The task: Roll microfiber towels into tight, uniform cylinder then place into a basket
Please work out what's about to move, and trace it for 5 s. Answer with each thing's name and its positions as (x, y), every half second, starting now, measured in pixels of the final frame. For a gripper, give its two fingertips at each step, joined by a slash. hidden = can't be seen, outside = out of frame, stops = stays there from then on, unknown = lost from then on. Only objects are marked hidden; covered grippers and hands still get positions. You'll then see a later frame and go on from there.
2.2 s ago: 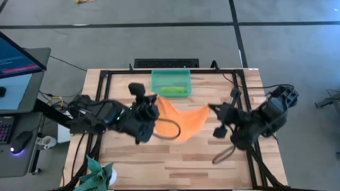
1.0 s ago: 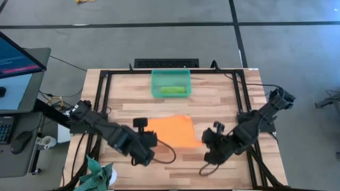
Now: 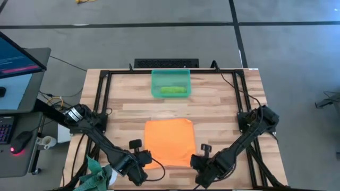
orange microfiber towel: (170, 143) (169, 138) (169, 137) (169, 136) (169, 136) (169, 136) (169, 136) (169, 136) (168, 130) (166, 123) (166, 123)
robot's left gripper: (144, 159)/(144, 159) (147, 141)/(147, 141) (143, 131)/(143, 131) (146, 129)/(146, 129) (146, 128)/(147, 130) (146, 127)/(148, 131) (160, 132)/(160, 135) (174, 129)/(175, 132) (171, 134)/(171, 137) (166, 119)/(166, 122) (182, 128)/(182, 131)
robot's right gripper: (196, 163)/(196, 163) (196, 135)/(196, 135) (190, 128)/(190, 127) (191, 125)/(191, 125) (188, 127)/(189, 124) (195, 123)/(198, 117) (201, 128)/(203, 122) (202, 129)/(205, 123) (201, 128)/(203, 122) (200, 124)/(202, 118) (199, 123)/(202, 118)

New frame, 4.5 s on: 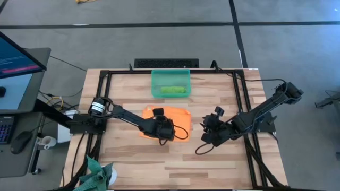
orange microfiber towel: (166, 123) (166, 123) (164, 124) (160, 126) (157, 125) (161, 127) (166, 130) (171, 133) stops
robot's left gripper: (166, 119)/(166, 122) (182, 128)/(182, 131) (181, 142)/(180, 145) (164, 152)/(163, 156) (152, 138)/(152, 141) (153, 122)/(154, 125) (165, 122)/(165, 125) (178, 133)/(178, 136) (166, 126)/(167, 129) (164, 133)/(164, 136) (168, 144)/(167, 148)
robot's right gripper: (200, 124)/(202, 118) (199, 123)/(202, 118) (199, 124)/(202, 118) (199, 124)/(202, 118) (199, 124)/(202, 118) (199, 124)/(202, 118) (199, 123)/(201, 117) (198, 122)/(201, 117) (196, 123)/(199, 118) (195, 124)/(198, 118) (192, 142)/(193, 135)

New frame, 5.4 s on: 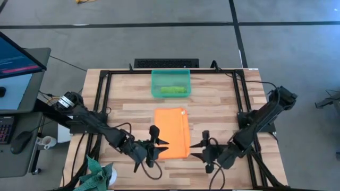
orange microfiber towel: (172, 133) (172, 133) (172, 133) (172, 133) (172, 133) (172, 133) (171, 135) (167, 137) (169, 143) (170, 149) (172, 153)
robot's left gripper: (169, 144)/(169, 147) (167, 144)/(165, 153) (166, 150)/(164, 158) (162, 157)/(160, 165) (163, 151)/(162, 159) (161, 153)/(160, 161) (161, 155)/(160, 159) (159, 161)/(159, 161) (158, 168)/(158, 169) (159, 162)/(159, 163) (160, 145)/(160, 145)
robot's right gripper: (190, 153)/(190, 146) (181, 149)/(181, 142) (181, 154)/(180, 145) (178, 162)/(175, 153) (183, 161)/(181, 152) (184, 160)/(182, 151) (183, 154)/(183, 152) (183, 158)/(183, 158) (185, 175)/(185, 175) (186, 168)/(186, 168) (185, 151)/(185, 151)

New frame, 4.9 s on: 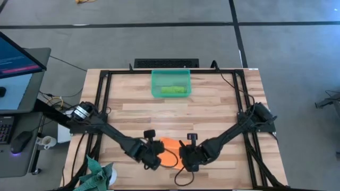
robot's left gripper: (159, 147)/(159, 147) (163, 144)/(163, 145) (163, 144)/(163, 144) (162, 142)/(163, 147) (168, 149)/(168, 154) (168, 150)/(168, 154) (169, 149)/(168, 153) (170, 142)/(170, 146) (164, 142)/(165, 146) (166, 145)/(167, 149) (165, 161)/(165, 166)
robot's right gripper: (186, 152)/(186, 152) (189, 151)/(189, 151) (189, 150)/(189, 150) (189, 150)/(189, 149) (186, 145)/(187, 144) (185, 144)/(186, 139) (196, 144)/(196, 137) (200, 146)/(200, 140) (195, 143)/(195, 137) (194, 149)/(194, 143) (191, 161)/(190, 155)

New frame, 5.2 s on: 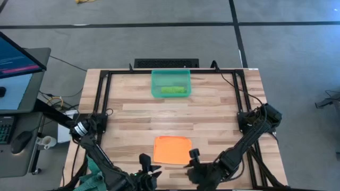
orange microfiber towel: (173, 150) (173, 150) (173, 150) (173, 150) (173, 150) (173, 150) (173, 150) (173, 150) (173, 154) (174, 158) (174, 162)
robot's left gripper: (162, 166)/(162, 170) (161, 165)/(161, 170) (162, 167)/(162, 171) (157, 164)/(157, 168) (160, 163)/(160, 167) (159, 162)/(159, 166) (159, 160)/(160, 164) (156, 157)/(156, 161) (157, 159)/(157, 163) (158, 169)/(158, 169) (158, 174)/(158, 175)
robot's right gripper: (185, 173)/(184, 166) (189, 183)/(188, 176) (194, 174)/(193, 168) (204, 164)/(205, 159) (197, 172)/(197, 166) (191, 170)/(191, 162) (186, 168)/(186, 159) (186, 167)/(186, 158) (185, 164)/(185, 156) (187, 166)/(187, 165) (189, 176)/(189, 175)

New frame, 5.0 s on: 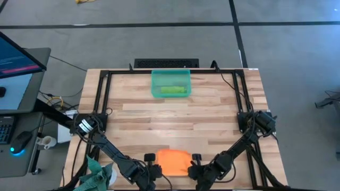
orange microfiber towel: (174, 162) (174, 161) (175, 162) (176, 161) (175, 161) (174, 161) (173, 160) (172, 158) (168, 154) (165, 153) (164, 153)
robot's left gripper: (158, 174)/(158, 175) (158, 171)/(158, 173) (159, 169)/(159, 174) (174, 164)/(175, 167) (176, 168)/(176, 171) (174, 169)/(174, 172) (174, 168)/(174, 171) (173, 164)/(172, 167) (169, 159)/(169, 161) (166, 158)/(166, 161) (159, 159)/(159, 162)
robot's right gripper: (189, 176)/(189, 175) (188, 174)/(188, 173) (188, 174)/(188, 173) (188, 174)/(188, 174) (188, 172)/(188, 172) (187, 168)/(187, 168) (185, 161)/(186, 161) (184, 158)/(185, 158) (183, 160)/(184, 157) (181, 160)/(183, 155) (182, 164)/(182, 157)

